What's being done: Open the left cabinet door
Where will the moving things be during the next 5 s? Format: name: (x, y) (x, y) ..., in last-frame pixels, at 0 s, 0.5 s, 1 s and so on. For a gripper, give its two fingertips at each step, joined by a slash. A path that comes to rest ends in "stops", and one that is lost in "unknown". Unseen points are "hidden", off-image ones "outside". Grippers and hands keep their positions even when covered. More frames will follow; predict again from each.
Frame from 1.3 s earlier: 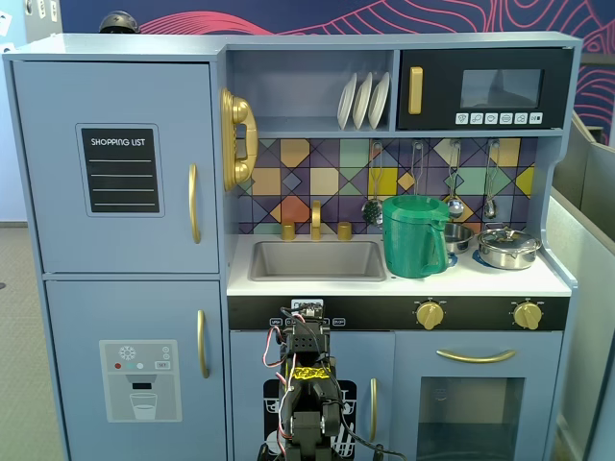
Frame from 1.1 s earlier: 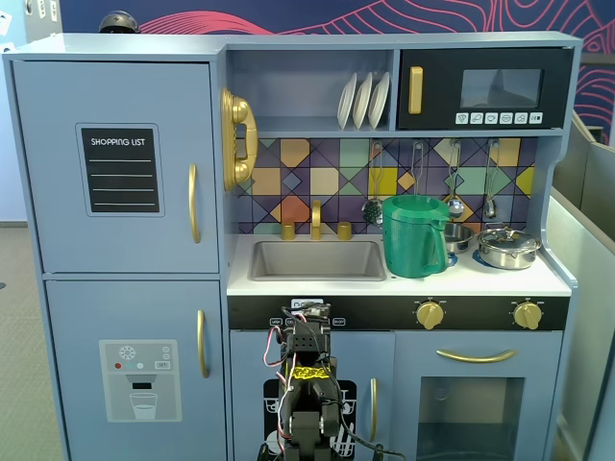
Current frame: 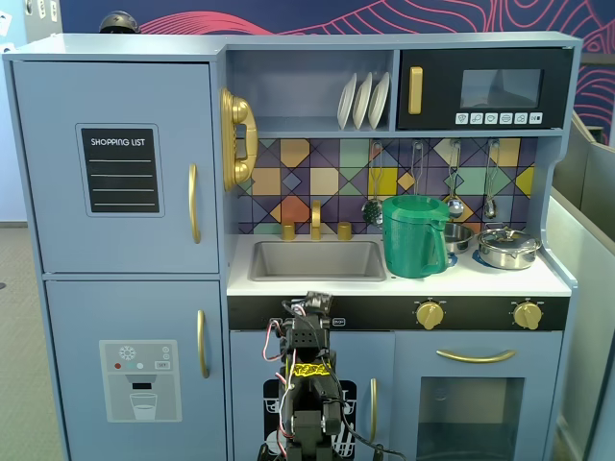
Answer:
gripper: (319, 392)/(309, 390) (315, 323)/(305, 322) (287, 251)/(278, 252) (238, 217)/(229, 222) (210, 211)/(200, 219) (205, 215)/(194, 222) (212, 215)/(201, 220) (191, 218)/(181, 224) (162, 217)/(153, 225) (144, 237)/(136, 247) (197, 230)/(187, 238)

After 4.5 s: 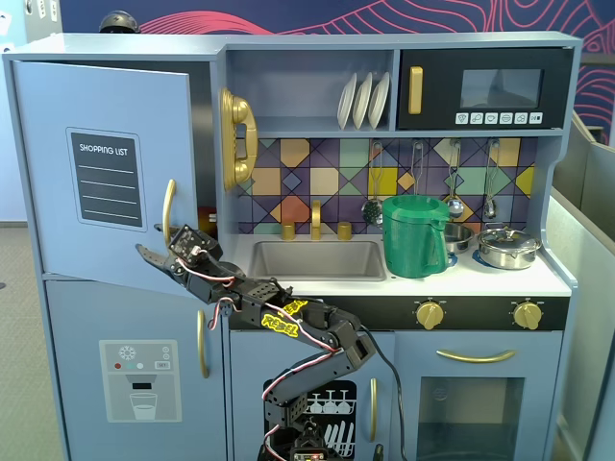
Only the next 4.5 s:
blue cabinet door with shopping list: (112, 176) (113, 175) (109, 177) (105, 179) (98, 182) (83, 187) (77, 189) stops
gripper: (144, 237)/(136, 247) (197, 230)/(187, 238) (243, 237)/(232, 242) (210, 224)/(202, 230) (168, 228)/(160, 236) (136, 244)/(128, 253) (167, 233)/(159, 241) (295, 294)/(285, 296) (326, 399)/(316, 398) (319, 409)/(318, 409)

